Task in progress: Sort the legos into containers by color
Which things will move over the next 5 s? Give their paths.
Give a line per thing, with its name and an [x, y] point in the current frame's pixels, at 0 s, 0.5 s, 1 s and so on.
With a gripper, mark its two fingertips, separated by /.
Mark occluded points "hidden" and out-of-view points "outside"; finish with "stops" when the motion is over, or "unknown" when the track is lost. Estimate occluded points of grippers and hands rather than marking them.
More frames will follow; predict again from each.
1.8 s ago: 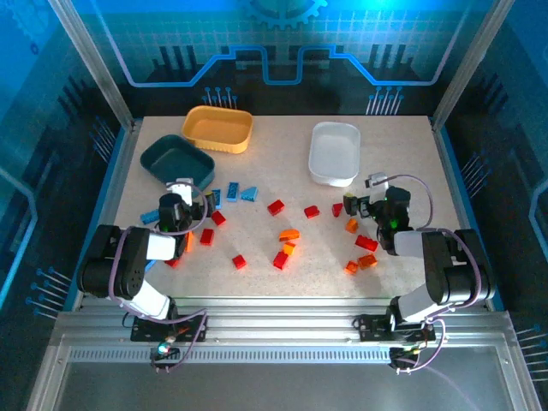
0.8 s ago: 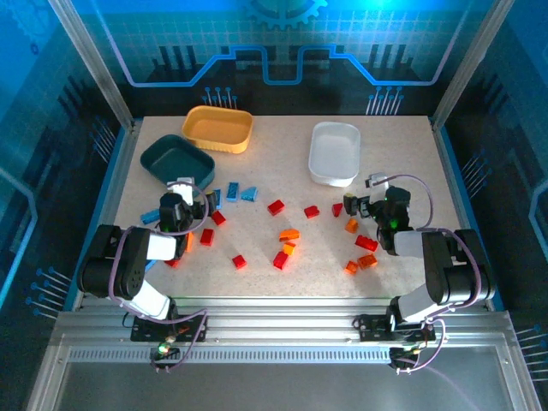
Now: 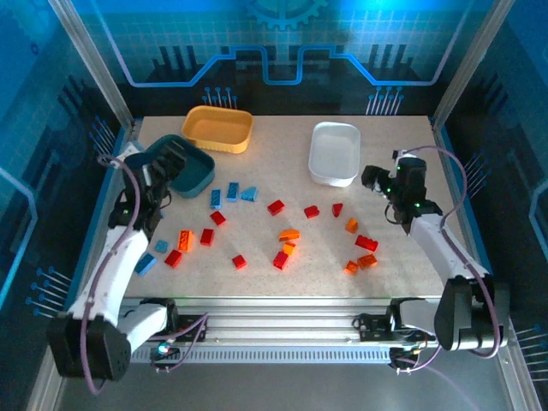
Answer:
dark green container: [177, 164] [177, 164] [177, 164] [184, 160] [187, 157] [187, 155] [207, 147] [222, 147] [231, 149] stops
orange container: [218, 129] [218, 129] [218, 129] [219, 128] [223, 128] [230, 129] [254, 142] [269, 151] [279, 157] stops
robot's left gripper: [157, 167]/[175, 148] [187, 163]/[202, 141] [198, 162]/[214, 141] [204, 152]/[218, 134] [208, 149]/[219, 138] [210, 150]/[218, 144] [228, 152]/[232, 151] [253, 162]/[259, 163] [251, 166]/[258, 166] [248, 163]/[266, 162] [237, 146]/[263, 143]
robot's right gripper: [369, 170]/[389, 177] [367, 181]/[389, 191] [365, 180]/[388, 190] [361, 182]/[384, 192] [362, 182]/[383, 192] [362, 182]/[383, 192] [362, 182]/[383, 192] [357, 178]/[378, 186] [346, 169]/[365, 173] [351, 172]/[358, 173] [351, 174]/[355, 175]

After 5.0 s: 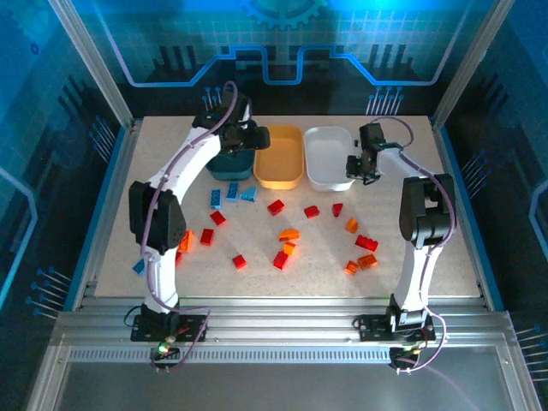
red sloped lego brick: [337, 209] [337, 209] [337, 209] [337, 209] [337, 209] hidden hidden [330, 169] stops
robot's left gripper: [237, 145]/[263, 142] [226, 172]/[253, 166] [221, 186]/[246, 178] [200, 225]/[225, 211] [204, 232]/[227, 215] [204, 228]/[227, 212] [201, 231]/[225, 214] [219, 229]/[245, 221] [266, 248]/[291, 259] [269, 255]/[286, 263] [278, 255]/[286, 258]
robot's right gripper: [351, 174]/[355, 175] [338, 175]/[349, 177] [348, 169]/[365, 172] [332, 205]/[351, 205] [331, 212]/[343, 211] [332, 206]/[340, 206] [323, 160]/[331, 159] [319, 161]/[336, 160] [332, 196]/[350, 196] [334, 199]/[352, 199] [337, 198]/[355, 198]

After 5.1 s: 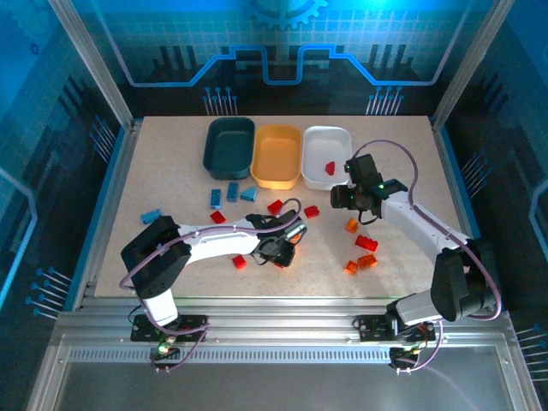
red lego brick: [281, 259] hidden hidden [324, 171] hidden hidden hidden [316, 170] stops
robot's left gripper: [278, 255]/[286, 258] [299, 217]/[307, 220] [323, 173]/[331, 175] [317, 158]/[335, 162] [294, 174]/[317, 179] [274, 227]/[304, 232] [275, 235]/[301, 240] [279, 236]/[298, 239] [281, 234]/[297, 237] [281, 233]/[297, 236] [282, 224]/[298, 227]
robot's right gripper: [337, 198]/[355, 198] [350, 197]/[367, 200] [356, 201]/[372, 207] [353, 199]/[368, 205] [354, 196]/[369, 202] [344, 198]/[363, 204] stops

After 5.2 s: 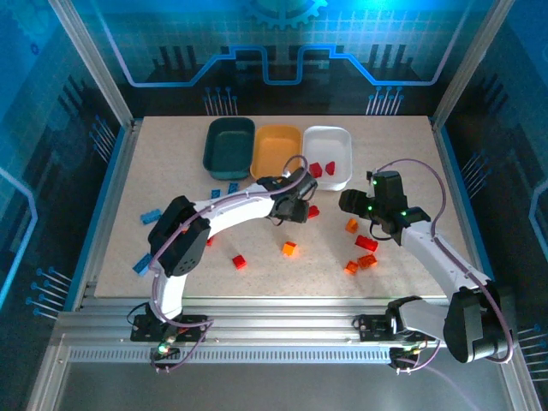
small orange lego brick: [289, 248] [289, 248] [289, 248] [289, 248] hidden hidden hidden [271, 166] stops
robot's left gripper: [282, 211]/[299, 214] [275, 162]/[292, 163] [268, 159]/[295, 160] [280, 223]/[307, 234] [279, 247]/[300, 255] [284, 244]/[293, 248] [274, 161]/[283, 162] [266, 160]/[287, 160] [241, 154]/[270, 151] [187, 224]/[215, 212] [169, 222]/[195, 203]
robot's right gripper: [344, 199]/[363, 203] [345, 199]/[363, 203] [345, 199]/[363, 203] [344, 199]/[364, 204] [344, 200]/[364, 205] [345, 200]/[363, 205] [343, 203]/[362, 208] [341, 208]/[361, 212] [307, 204]/[327, 201] [308, 212]/[319, 209] [311, 196]/[321, 194]

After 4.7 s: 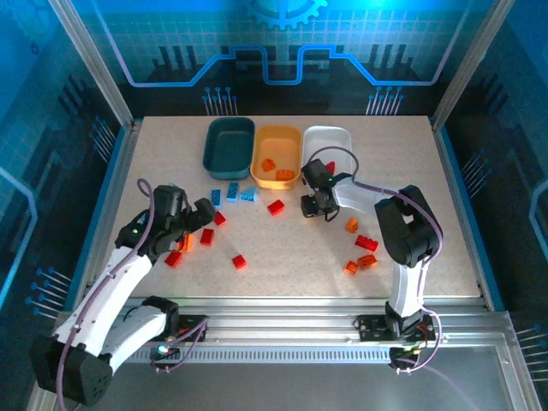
blue lego brick: hidden hidden [152, 217] [152, 217] [152, 216] [159, 205] [195, 155] [222, 143] [239, 150] [246, 151] [246, 151]
robot's left gripper: [179, 225]/[207, 210] [160, 222]/[183, 200] [149, 221]/[165, 195] [157, 223]/[162, 196] [155, 227]/[154, 205] [153, 218]/[153, 211] [186, 162]/[188, 155] [222, 147]/[226, 142] [230, 145]/[244, 131] [230, 217]/[248, 199] [228, 226]/[246, 209]
robot's right gripper: [309, 211]/[318, 208] [315, 171]/[325, 170] [319, 166]/[337, 164] [325, 169]/[345, 169] [320, 188]/[340, 187] [319, 188]/[338, 186] [321, 190]/[340, 189] [324, 189]/[343, 188] [328, 192]/[348, 191] [342, 214]/[363, 216] [336, 229]/[356, 231]

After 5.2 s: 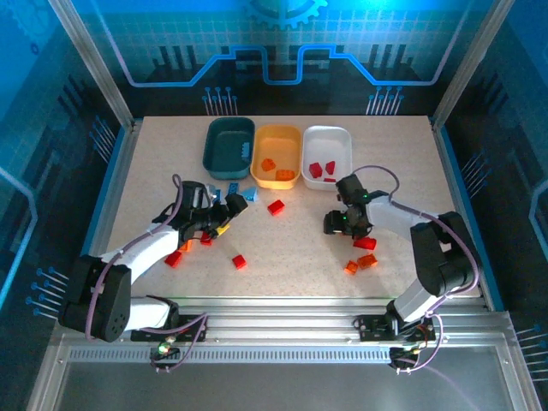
small orange lego brick: [347, 228] hidden hidden hidden hidden hidden [263, 173] stops
red lego brick: [239, 262] [239, 262] [239, 262] [239, 262] [239, 262] [239, 262] [239, 262] [239, 262] hidden [330, 169] [326, 174]
robot's left gripper: [229, 224]/[246, 207] [229, 224]/[246, 207] [228, 225]/[246, 208] [214, 226]/[232, 207] [194, 232]/[210, 210] [196, 237]/[214, 216] [183, 246]/[204, 223] [172, 242]/[188, 215] [174, 244]/[190, 224] [201, 228]/[221, 215] [243, 226]/[268, 225]
robot's right gripper: [330, 230]/[349, 231] [324, 228]/[342, 228] [327, 223]/[339, 222] [307, 205]/[317, 203] [272, 168]/[282, 165] [268, 167]/[285, 162] [246, 237]/[265, 226] [233, 265]/[246, 255] [258, 241]/[266, 237] [318, 163]/[327, 163] [317, 156]/[336, 156]

